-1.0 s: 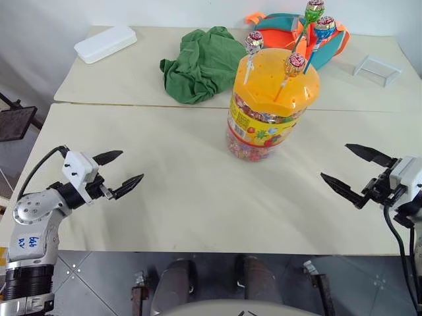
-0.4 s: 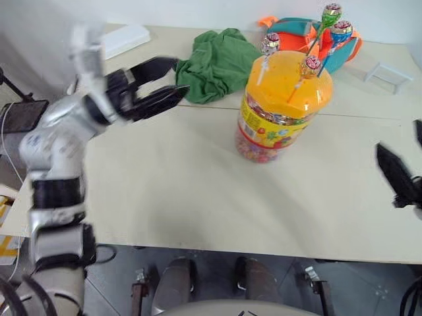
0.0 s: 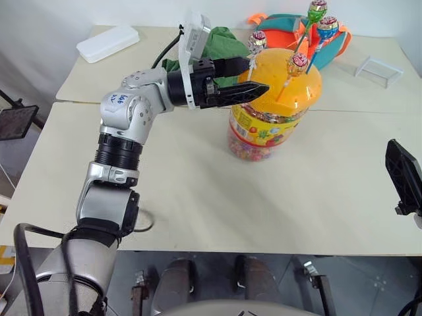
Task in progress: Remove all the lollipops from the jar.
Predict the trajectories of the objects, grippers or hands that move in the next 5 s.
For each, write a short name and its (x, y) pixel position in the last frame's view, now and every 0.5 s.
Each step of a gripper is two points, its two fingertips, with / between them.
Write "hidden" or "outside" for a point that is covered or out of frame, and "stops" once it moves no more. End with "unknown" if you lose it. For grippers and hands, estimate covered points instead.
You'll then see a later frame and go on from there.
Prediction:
purple lollipop with white stick: (255, 53) (251, 43) (124, 130) (129, 161) (144, 171) (144, 172) hidden (138, 174) (145, 174) (159, 182) (175, 180)
orange lollipop: (293, 73) (291, 71) (291, 72) (295, 74) (292, 74) (294, 74) (296, 68) (173, 55) (125, 161) (144, 153) (143, 152)
blue lollipop: (323, 40) (324, 40) (324, 41) (329, 43) (328, 43) (326, 41) (332, 44) (317, 41) (326, 42) stops
green lollipop: (313, 22) (309, 20) (313, 22) (315, 24) (315, 24) (315, 24) (318, 24) (300, 23) (308, 23) (306, 22) (305, 22)
left gripper: (252, 63)/(270, 88) (261, 43)/(266, 45) (135, 136)/(136, 138) (115, 148)/(126, 156) (242, 53)/(246, 80) (276, 81)/(282, 102) (293, 83)/(294, 86) (177, 64)/(180, 67) (121, 154)/(125, 160) (118, 89)/(130, 112) (144, 61)/(156, 89)
right gripper: (421, 115)/(392, 139) (417, 112)/(377, 139) (309, 155)/(301, 205) (326, 151)/(313, 195) (402, 132)/(367, 164) (415, 128)/(373, 159) (402, 126)/(361, 155) (327, 128)/(307, 179) (310, 130)/(297, 170) (327, 52)/(301, 74) (312, 56)/(306, 61)

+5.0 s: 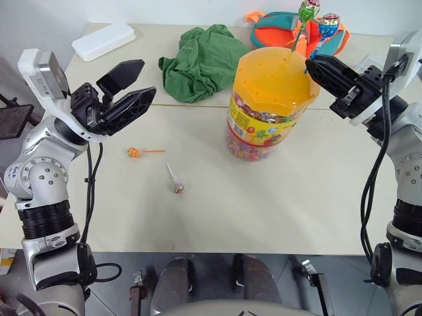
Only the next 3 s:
purple lollipop with white stick: (175, 180) (171, 183) (165, 185) (165, 185) (166, 184) (165, 185) (162, 186)
blue lollipop: (324, 39) (404, 18) (347, 174) (347, 184) (349, 183) (349, 182) (347, 180)
green lollipop: (305, 22) (313, 22) (295, 20) (296, 20) (299, 18) (324, 40) (378, 145)
left gripper: (144, 61)/(156, 89) (161, 65)/(168, 95) (194, 115)/(196, 158) (164, 78)/(176, 108) (160, 68)/(172, 91) (171, 82)/(180, 109) (196, 140)/(196, 178)
right gripper: (312, 56)/(306, 61) (392, 27)/(386, 29) (355, 181)/(352, 184) (343, 80)/(326, 96) (297, 23)/(282, 34) (321, 33)/(316, 35) (374, 151)/(372, 153)

